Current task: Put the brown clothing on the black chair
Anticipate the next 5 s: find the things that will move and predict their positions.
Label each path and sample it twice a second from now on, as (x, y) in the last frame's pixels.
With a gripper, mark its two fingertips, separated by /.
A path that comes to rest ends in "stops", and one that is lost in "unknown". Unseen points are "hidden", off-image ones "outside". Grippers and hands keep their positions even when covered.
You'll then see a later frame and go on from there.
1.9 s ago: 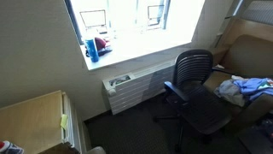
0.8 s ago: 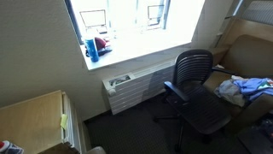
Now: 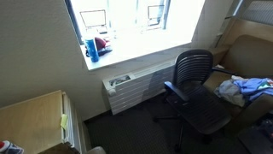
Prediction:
gripper: outside outside outside outside/(271, 51) outside/(271, 53) outside/(263, 59) outside/(262, 60) (271, 70)/(256, 66) outside/(261, 79) outside/(258, 82) (268, 91)/(251, 88)

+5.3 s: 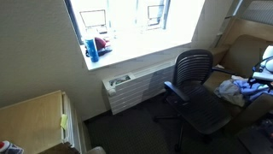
gripper: (267, 91)/(251, 88) (262, 94)/(247, 89) (260, 95)/(246, 90) (255, 100)/(242, 95) (253, 101)/(240, 95) (252, 103)/(240, 97) (249, 100)/(238, 94) (248, 101)/(237, 95) (247, 105)/(236, 100) (243, 103)/(238, 101) (238, 94)/(238, 94)

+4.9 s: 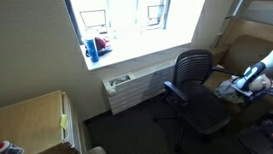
grey-brown clothing: (231, 91) (234, 85) (238, 79) (242, 73) (253, 62) (250, 65) (251, 71) (241, 71) (220, 68) (225, 67) (222, 62)
blue printed shirt: (255, 88) (255, 88) (255, 89) (254, 90) (250, 92) stops
gripper: (239, 96)/(239, 96) (239, 82)/(239, 82) (248, 66)/(248, 66) (261, 49)/(261, 49) outside outside outside (262, 45)/(262, 45) (250, 28)/(250, 28) (243, 35)/(243, 35) (242, 32)/(242, 32)

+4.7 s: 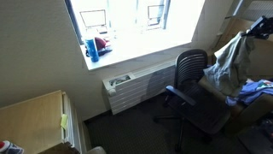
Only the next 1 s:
grey-brown clothing: (230, 66) (217, 59) (218, 58)
gripper: (241, 36)/(241, 36) (244, 28)/(244, 28) (234, 24)/(234, 24)

